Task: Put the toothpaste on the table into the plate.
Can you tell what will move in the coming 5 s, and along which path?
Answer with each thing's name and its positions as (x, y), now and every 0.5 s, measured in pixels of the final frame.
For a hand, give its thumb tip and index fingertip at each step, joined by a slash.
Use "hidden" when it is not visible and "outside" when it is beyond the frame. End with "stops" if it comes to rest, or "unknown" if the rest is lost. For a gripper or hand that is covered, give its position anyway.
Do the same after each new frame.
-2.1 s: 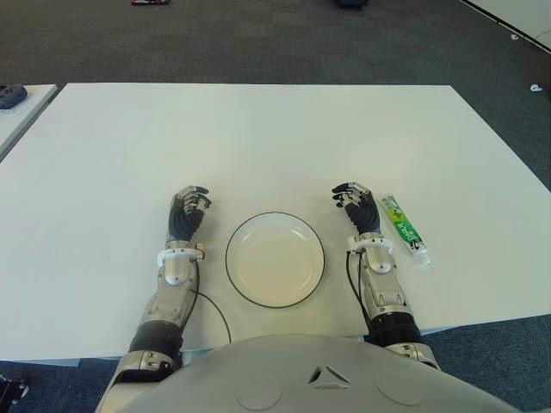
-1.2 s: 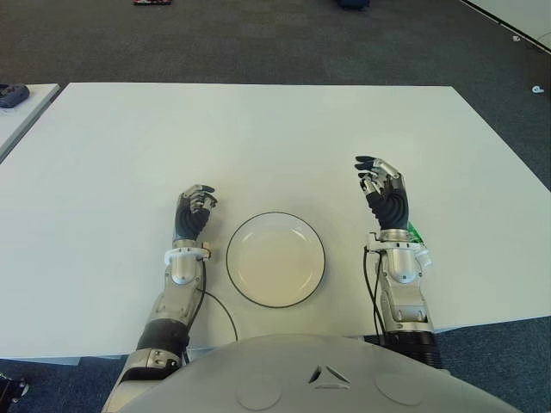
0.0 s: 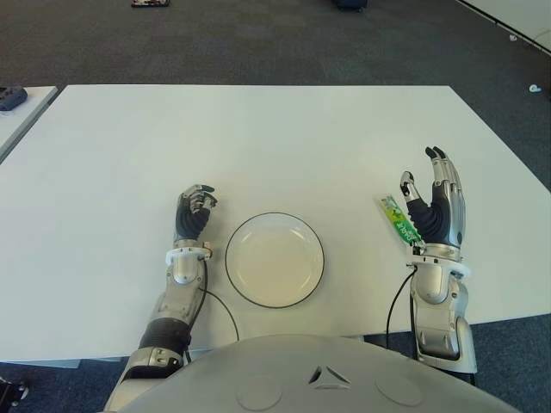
green toothpaste tube: (405, 230) (405, 230) (405, 230) (405, 230) (406, 230) (407, 228) (407, 226) (407, 224) (410, 222) (418, 219) (426, 216)
left robot hand: (210, 197)/(214, 190) (207, 193)/(212, 186) (204, 190)/(209, 181) (201, 186)/(206, 176) (199, 186)/(204, 176) (197, 186)/(202, 177) (195, 188)/(199, 178) (193, 190)/(197, 180) stops
right robot hand: (406, 172)/(426, 149) (404, 184)/(423, 164) (401, 195)/(419, 180) (399, 206)/(416, 195) (393, 221)/(407, 203) (384, 213)/(404, 200) (382, 208)/(402, 196) (380, 205)/(399, 193) (382, 203)/(398, 192) (389, 203)/(400, 192) (396, 202)/(402, 193)

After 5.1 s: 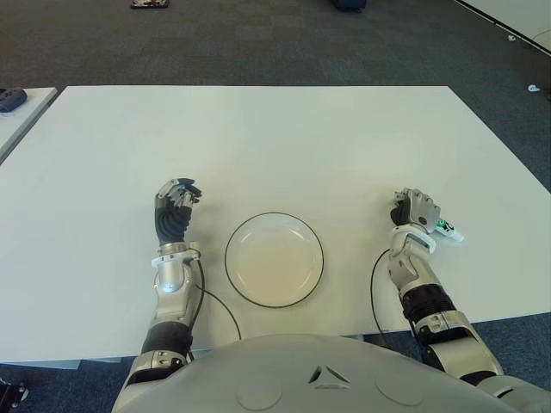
green toothpaste tube: (428, 216) (417, 216) (407, 216) (389, 207) (360, 189) (326, 186) (292, 208) (275, 232) (277, 236) (275, 245) (268, 258)
right robot hand: (397, 202)/(402, 193) (389, 202)/(391, 193) (380, 202)/(381, 193) (365, 196)/(366, 185) (338, 185)/(339, 170) (306, 191)/(301, 174) (278, 222)/(267, 207) (264, 251)/(248, 238) (263, 256)/(247, 240) (259, 257)/(245, 233) (253, 252)/(243, 214)

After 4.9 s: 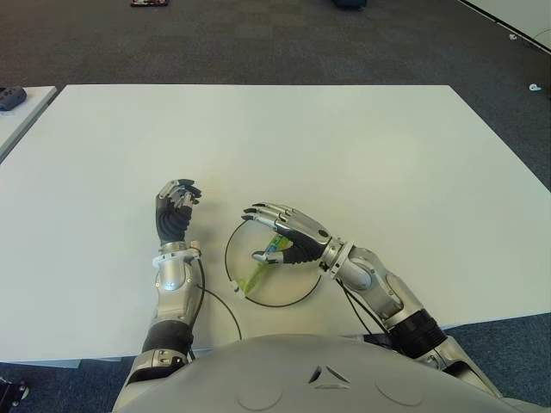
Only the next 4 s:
right robot hand: (252, 256)/(242, 217) (257, 239)/(248, 204) (282, 212)/(278, 173) (326, 185)/(326, 152) (352, 180)/(349, 159) (356, 187)/(349, 175) (343, 194)/(335, 185) (330, 201)/(321, 194) (328, 204)/(319, 199)

